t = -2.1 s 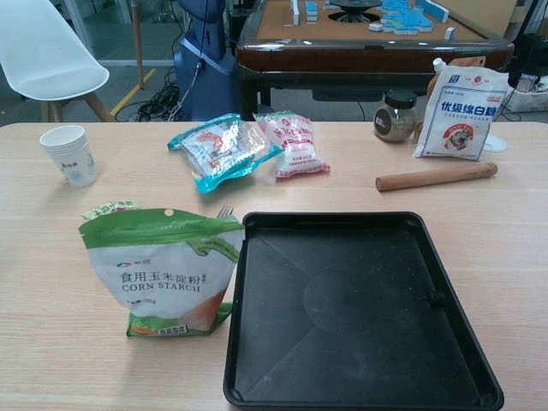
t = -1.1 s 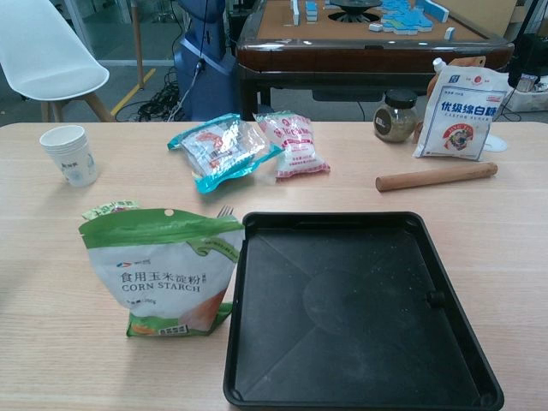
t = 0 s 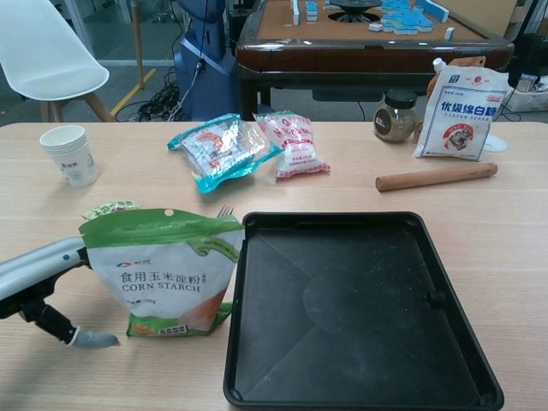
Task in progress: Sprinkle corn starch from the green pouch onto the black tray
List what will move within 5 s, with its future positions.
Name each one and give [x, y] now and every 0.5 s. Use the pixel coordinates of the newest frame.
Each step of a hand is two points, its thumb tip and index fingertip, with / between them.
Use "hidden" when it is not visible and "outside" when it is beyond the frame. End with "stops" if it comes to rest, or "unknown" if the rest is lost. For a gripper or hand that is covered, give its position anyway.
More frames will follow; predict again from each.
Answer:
green corn starch pouch: [164, 269] [164, 269] [162, 262] [157, 250] [147, 211] [158, 224] [195, 249] [211, 263] [212, 270] [198, 259] [199, 256]
five-fingered robot hand: [118, 342]/[157, 248] [149, 345]/[177, 260] [153, 328]/[172, 263] [146, 301]/[159, 255] [128, 248]/[152, 208] [140, 245]/[144, 208] [163, 247]/[177, 226] [181, 244]/[198, 238] [186, 251]/[203, 246] [174, 241]/[192, 235] [174, 238]/[193, 234]

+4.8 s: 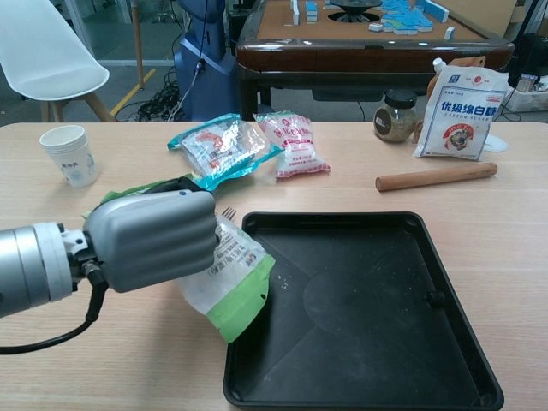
green corn starch pouch: [200, 255] [198, 257] [189, 234] [181, 210] [166, 192] [167, 194] [167, 211] [155, 228] [136, 243] [122, 256] [137, 258]
five-fingered robot hand: [175, 237]/[193, 233] [174, 239]/[192, 235] [172, 236]/[183, 220] [167, 227]/[172, 199] [154, 207]/[165, 186] [155, 210]/[168, 190] [154, 228]/[168, 207] [140, 251]/[155, 223] [122, 274]/[136, 238] [113, 293]/[125, 252] [135, 300]/[141, 254]

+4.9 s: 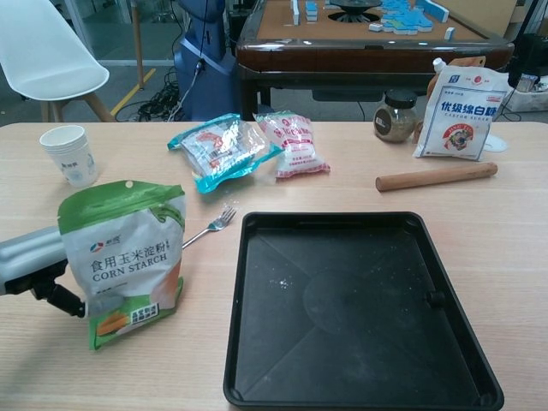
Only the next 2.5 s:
green corn starch pouch: [125, 259] [171, 256] [188, 255] [183, 257] stops
five-fingered robot hand: [123, 300]/[128, 255] [167, 302]/[175, 251] [166, 313]/[187, 240] [126, 321]/[166, 227] outside outside

